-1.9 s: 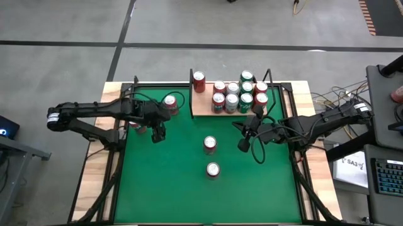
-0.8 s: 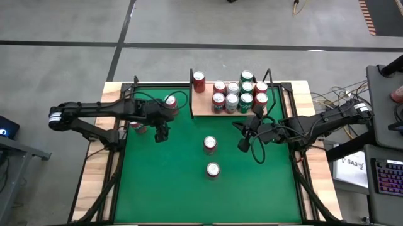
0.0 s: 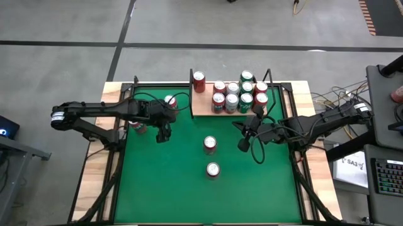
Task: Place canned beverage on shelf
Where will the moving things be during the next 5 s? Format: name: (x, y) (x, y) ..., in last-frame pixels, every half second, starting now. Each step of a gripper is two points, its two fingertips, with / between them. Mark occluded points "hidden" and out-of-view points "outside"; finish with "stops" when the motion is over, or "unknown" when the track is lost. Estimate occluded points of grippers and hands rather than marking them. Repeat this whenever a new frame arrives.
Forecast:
robot's left gripper: (170, 118)/(171, 130) (172, 120)/(172, 133) (170, 117)/(169, 130) (166, 99)/(167, 112) (170, 93)/(171, 105) (174, 96)/(175, 107) (172, 96)/(174, 107) (171, 93)/(174, 104) (171, 91)/(172, 102) (169, 89)/(172, 100) (172, 92)/(174, 104)

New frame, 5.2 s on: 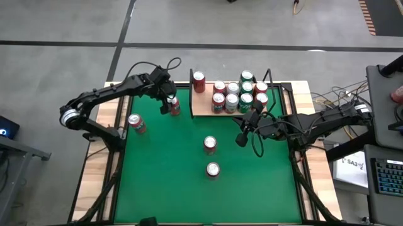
red soda can: (173, 105) (173, 105) (174, 106) (174, 108) (175, 100) (174, 83) (177, 82) (182, 91) (181, 103) stops
robot's left gripper: (172, 93)/(174, 105) (173, 96)/(175, 108) (173, 98)/(175, 108) (172, 102)/(174, 112) (171, 91)/(174, 103) (169, 74)/(172, 87) (172, 72)/(176, 86) (177, 81)/(180, 94) (178, 95)/(180, 107) (172, 93)/(175, 106) (175, 92)/(179, 105)
robot's right gripper: (231, 117)/(231, 117) (231, 117)/(231, 117) (231, 117)/(231, 117) (231, 117)/(231, 117) (231, 117)/(231, 117) (231, 117)/(231, 117) (231, 117)/(231, 117) (230, 115)/(230, 115) (229, 112)/(229, 112) (222, 106)/(222, 106) (206, 109)/(206, 109)

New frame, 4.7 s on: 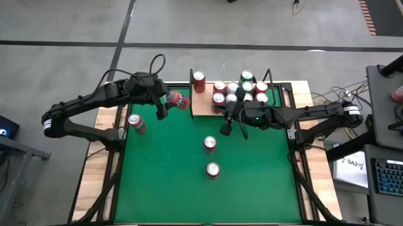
red soda can: (177, 100) (181, 103) (185, 105) (189, 108) (190, 105) (194, 104) (199, 100) (208, 85) (217, 70) (222, 62) (227, 56)
robot's left gripper: (173, 91)/(176, 103) (178, 95)/(181, 108) (183, 100)/(185, 114) (184, 98)/(186, 112) (186, 95)/(188, 110) (191, 97)/(193, 111) (194, 95)/(196, 110) (193, 94)/(195, 111) (183, 85)/(186, 103) (184, 70)/(187, 87) (198, 53)/(199, 70)
robot's right gripper: (214, 106)/(214, 106) (202, 109)/(202, 109) (199, 118)/(201, 108) (197, 121)/(200, 109) (198, 120)/(201, 106) (198, 114)/(203, 98) (196, 108)/(200, 94) (197, 106)/(201, 94) (210, 84)/(215, 73) (231, 58)/(237, 48) (227, 57)/(233, 47)

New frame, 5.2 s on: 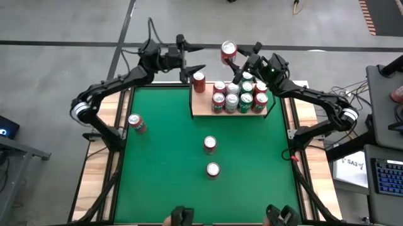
red soda can: (229, 53) (229, 55) (230, 55) (231, 56) (230, 57) (230, 56) (230, 55) (230, 55) (231, 55) (227, 57) (221, 59)
robot's left gripper: (203, 49)/(205, 65) (213, 47)/(212, 63) (222, 45)/(220, 60) (221, 42)/(220, 57) (218, 39)/(219, 55) (222, 44)/(223, 59) (226, 47)/(228, 61) (229, 46)/(231, 59) (229, 46)/(232, 58) (229, 48)/(231, 58) (221, 48)/(224, 58)

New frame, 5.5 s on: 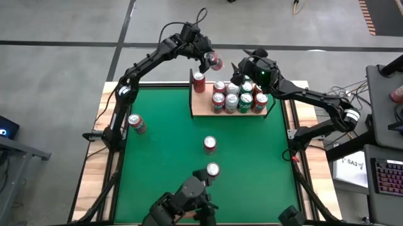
red soda can: (214, 61) (212, 64) (212, 68) (215, 70) (214, 71) (213, 74) (212, 77) stops
robot's left gripper: (214, 53)/(216, 63) (214, 56)/(216, 65) (212, 61)/(214, 70) (216, 62)/(218, 72) (216, 64)/(217, 74) (216, 67)/(218, 77) (214, 70)/(216, 80) stops
robot's right gripper: (232, 62)/(243, 50) (231, 68)/(241, 56) (230, 69)/(240, 58) (230, 70)/(241, 59) (230, 71)/(241, 61) stops

